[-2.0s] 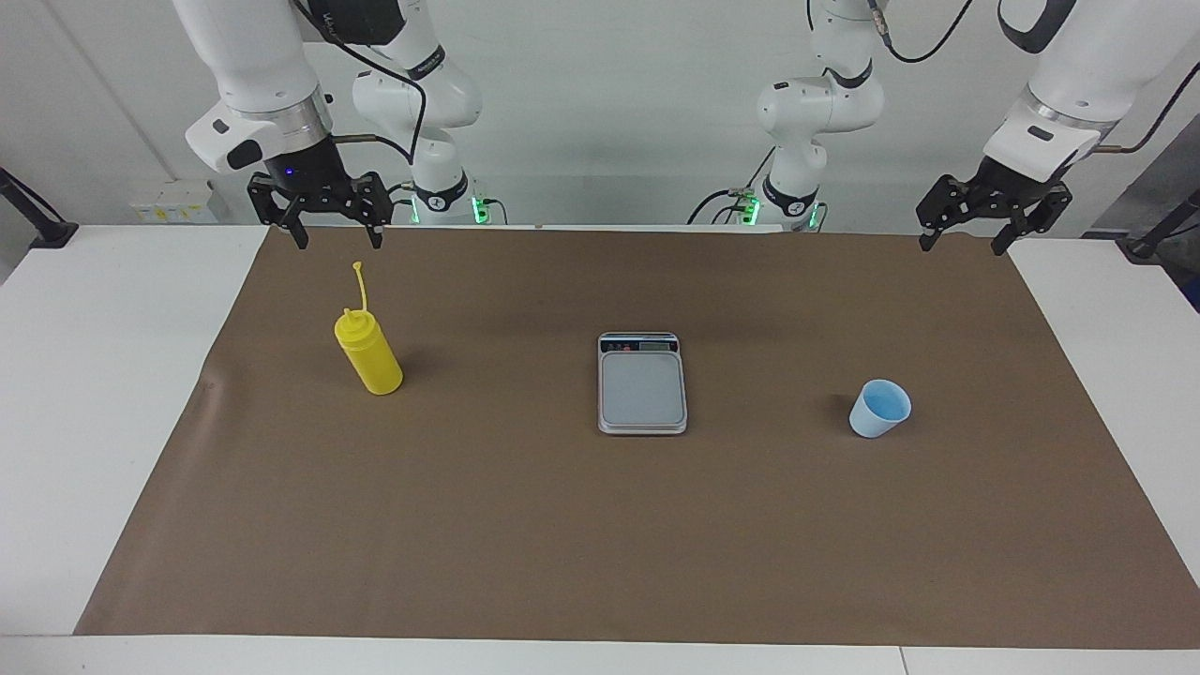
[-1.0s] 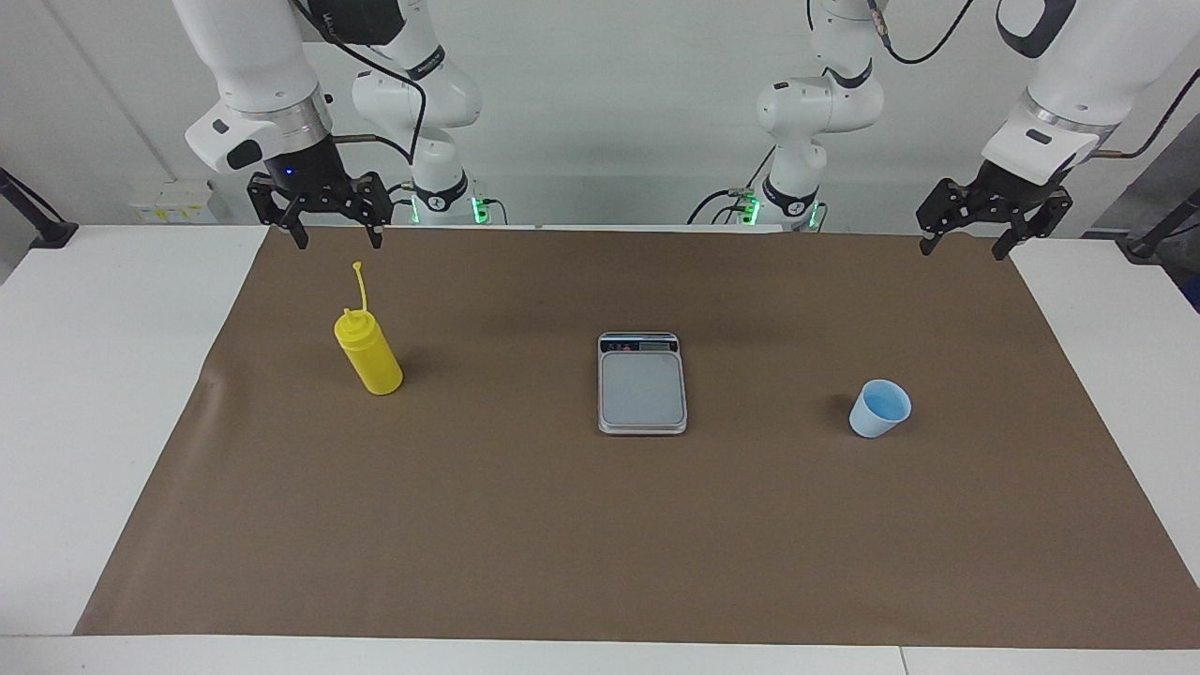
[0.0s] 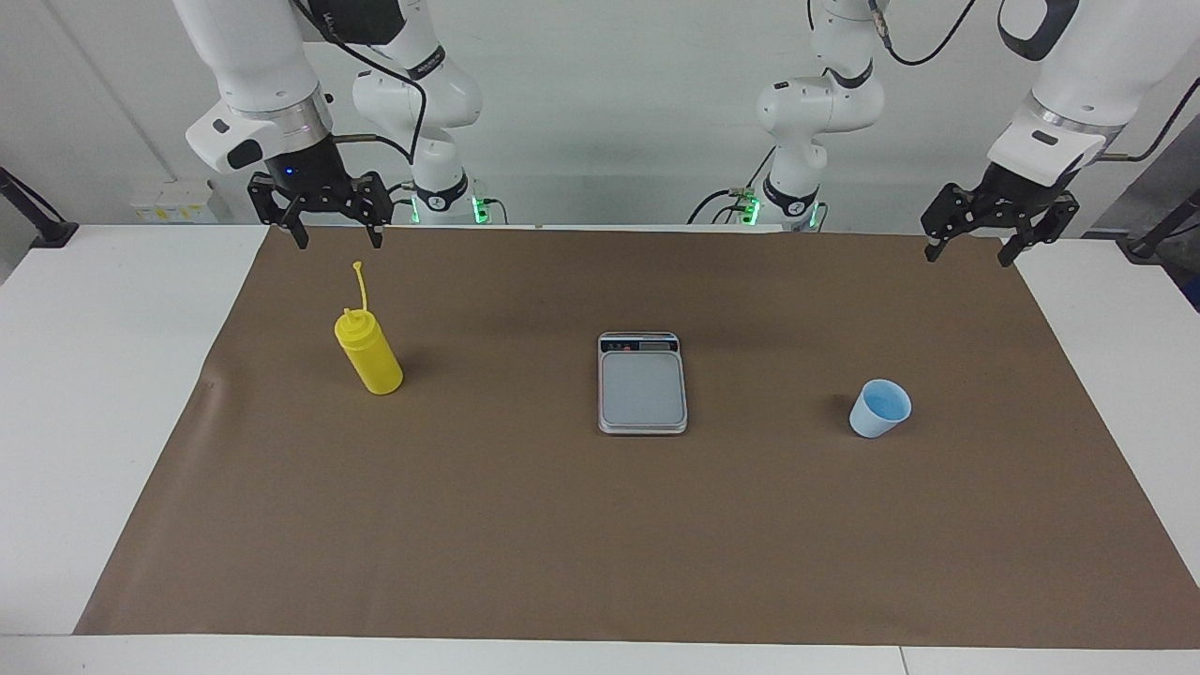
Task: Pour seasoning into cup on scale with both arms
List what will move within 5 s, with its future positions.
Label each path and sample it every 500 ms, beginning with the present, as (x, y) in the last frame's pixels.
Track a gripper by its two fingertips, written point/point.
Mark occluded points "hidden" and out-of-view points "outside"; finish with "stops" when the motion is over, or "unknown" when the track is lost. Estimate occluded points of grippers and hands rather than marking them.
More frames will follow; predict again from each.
light blue cup: (879, 409) (879, 409) (879, 409) (879, 409) (879, 409) (879, 409) (886, 397) (810, 357) (701, 340) (664, 348) (652, 363)
robot's left gripper: (944, 327)/(1010, 328) (939, 383)/(997, 381) (914, 388)/(967, 382) (891, 400)/(938, 391) (883, 403)/(927, 395) (892, 404)/(896, 404) (913, 388)/(915, 388) (828, 359)/(830, 359) (715, 339)/(717, 339) (681, 355)/(683, 355) (670, 371)/(672, 371)

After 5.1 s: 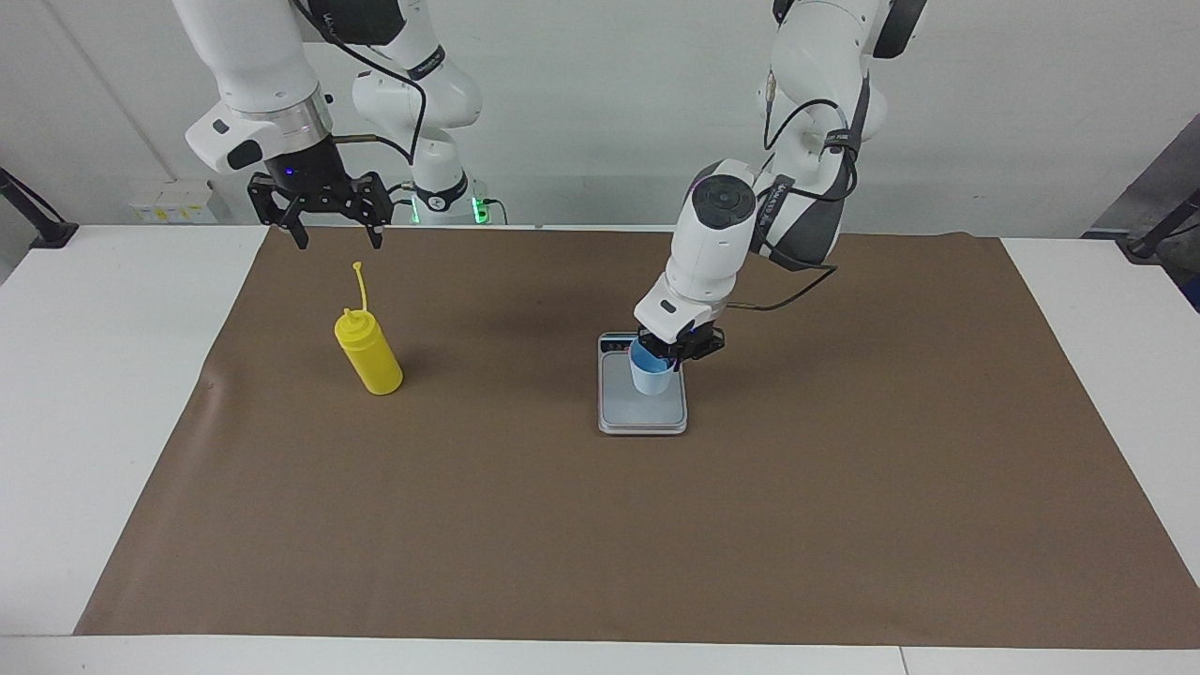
robot's left gripper: (669, 371)/(671, 371) (665, 372)/(667, 372) (666, 378)/(668, 378) (666, 379)/(668, 379) (657, 380)/(675, 381) (703, 368)/(761, 368) (808, 333)/(871, 333) (852, 272)/(919, 276) (865, 258)/(932, 263) (889, 250)/(955, 254) (905, 251)/(970, 253)
robot's right gripper: (306, 244)/(375, 244) (306, 244)/(375, 244) (306, 244)/(375, 244) (306, 244)/(375, 244) (306, 244)/(375, 244) (306, 244)/(375, 244) (306, 244)/(375, 244) (305, 244)/(374, 244) (298, 244)/(367, 245) (278, 269)/(344, 254) (272, 299)/(329, 269)

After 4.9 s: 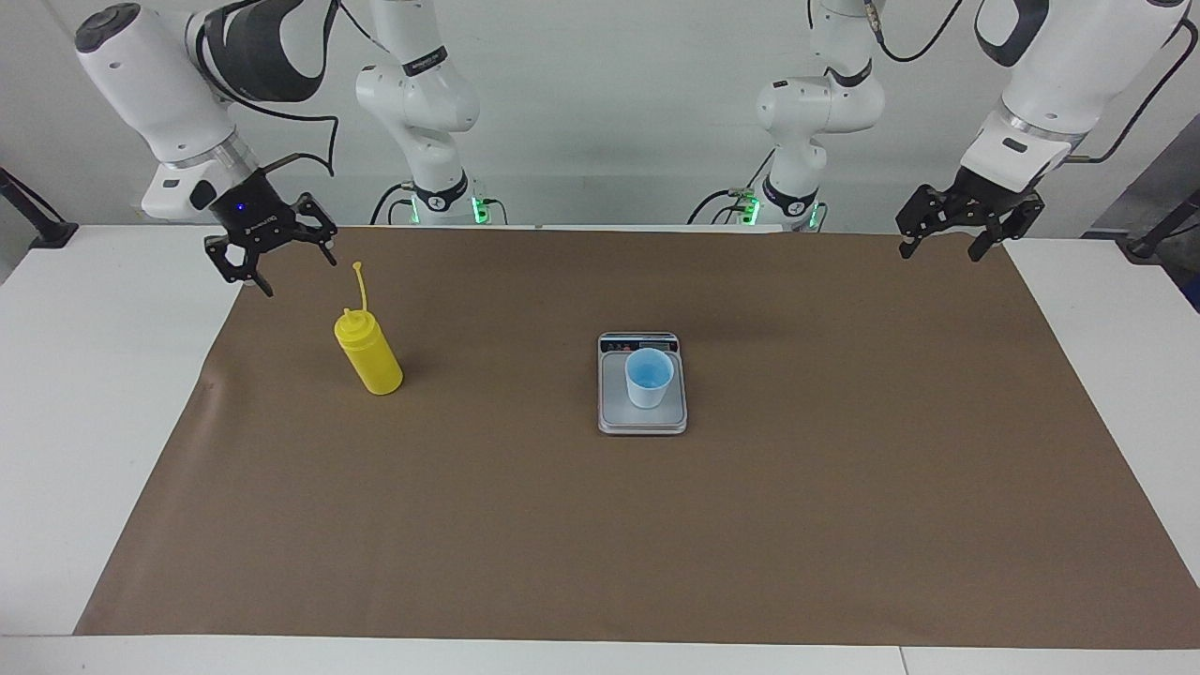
yellow squeeze bottle: (368, 351) (368, 351) (368, 351) (368, 351) (373, 349) (376, 349) (379, 349) (398, 358) (458, 366) (486, 367) (522, 372)
robot's right gripper: (272, 290)/(331, 263) (279, 321)/(328, 286) (300, 345)/(341, 307) (327, 368)/(364, 329) (346, 370)/(382, 331) (366, 371)/(400, 331) (384, 371)/(407, 343) (394, 381)/(414, 356) (444, 392)/(468, 365) (490, 393)/(515, 369) (518, 393)/(537, 373)

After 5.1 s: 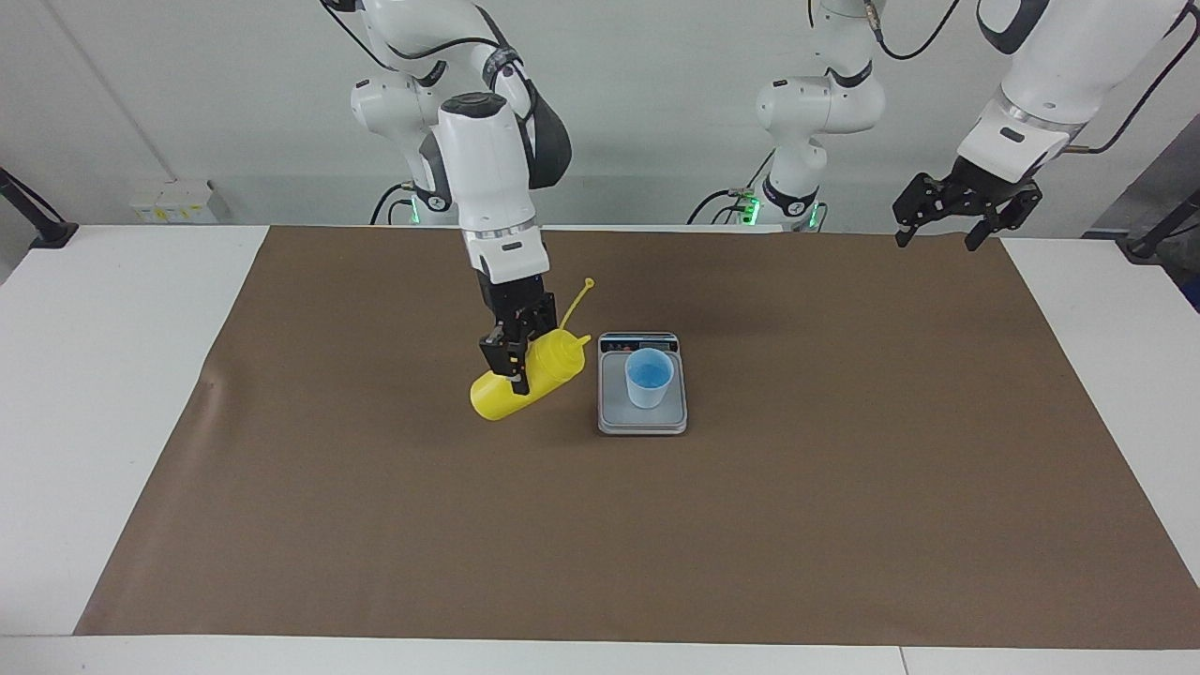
yellow squeeze bottle: (529, 373) (544, 396) (566, 399) (572, 392) (583, 386) (579, 386) (570, 386) (568, 386) (565, 383) (548, 350) (533, 340)
robot's right gripper: (524, 392)/(542, 372) (543, 410)/(551, 391) (573, 413)/(567, 397) (588, 399)/(572, 386) (593, 397)/(575, 386) (581, 397)/(565, 387) (581, 397)/(565, 387) (580, 397)/(565, 387) (577, 396)/(563, 386) (552, 362)/(550, 351) (530, 354)/(539, 340)

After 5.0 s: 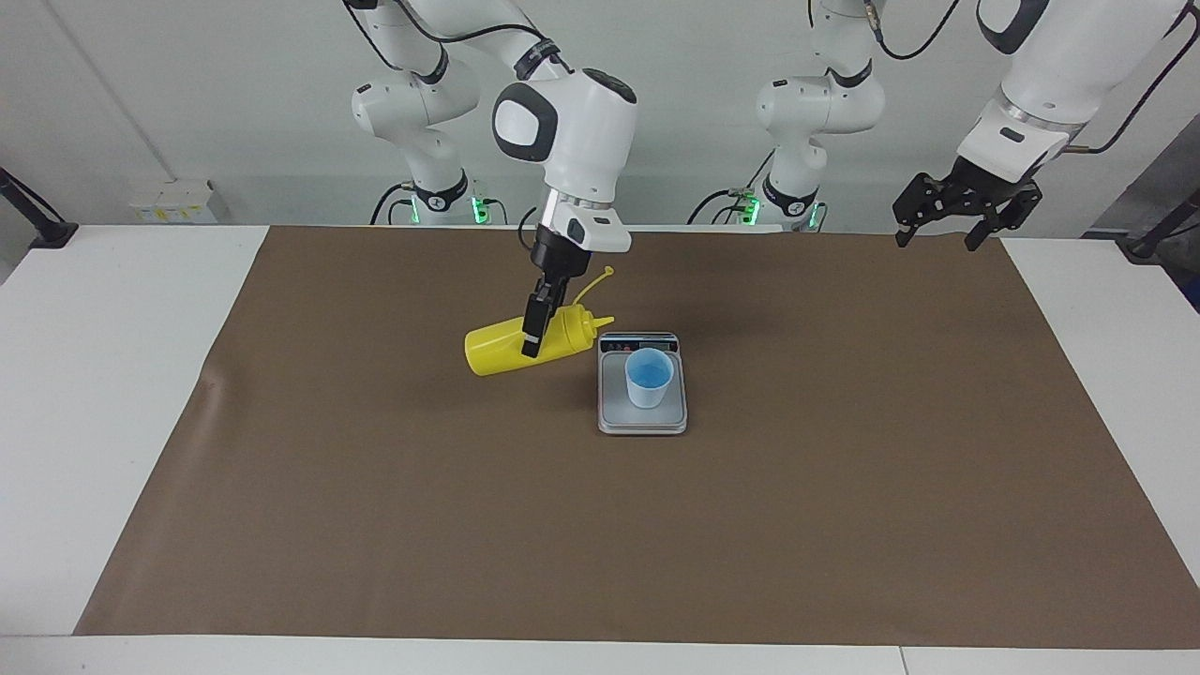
yellow squeeze bottle: (532, 339) (506, 324) (457, 323) (414, 337) (366, 358) (358, 365) stops
robot's right gripper: (529, 355)/(539, 340) (496, 339)/(515, 320) (449, 345)/(469, 320) (411, 359)/(434, 334) (359, 378)/(383, 355) (353, 385)/(379, 363) (340, 389)/(376, 362) (337, 388)/(382, 354) (320, 378)/(360, 345) (244, 376)/(284, 342) (220, 369)/(275, 333)

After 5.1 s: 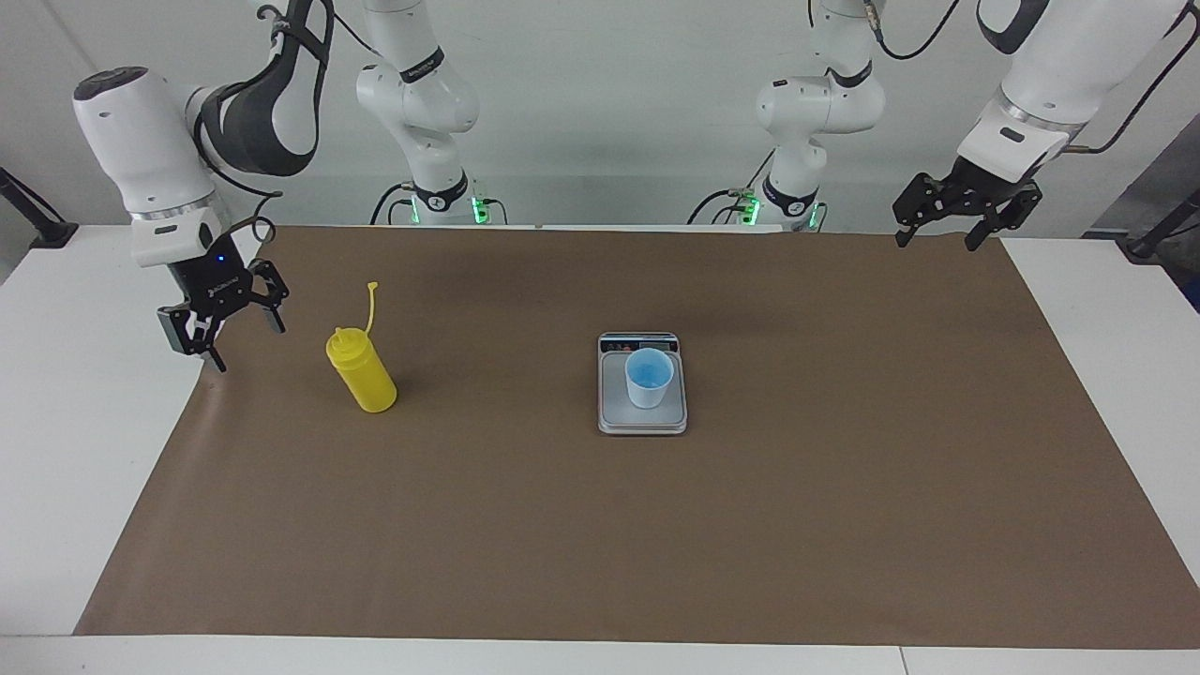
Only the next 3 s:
robot's right gripper: (232, 367)/(292, 334) (284, 349)/(350, 325) (331, 313)/(401, 302) (336, 276)/(407, 277) (302, 245)/(373, 249) (305, 236)/(375, 241) (318, 240)/(385, 244)

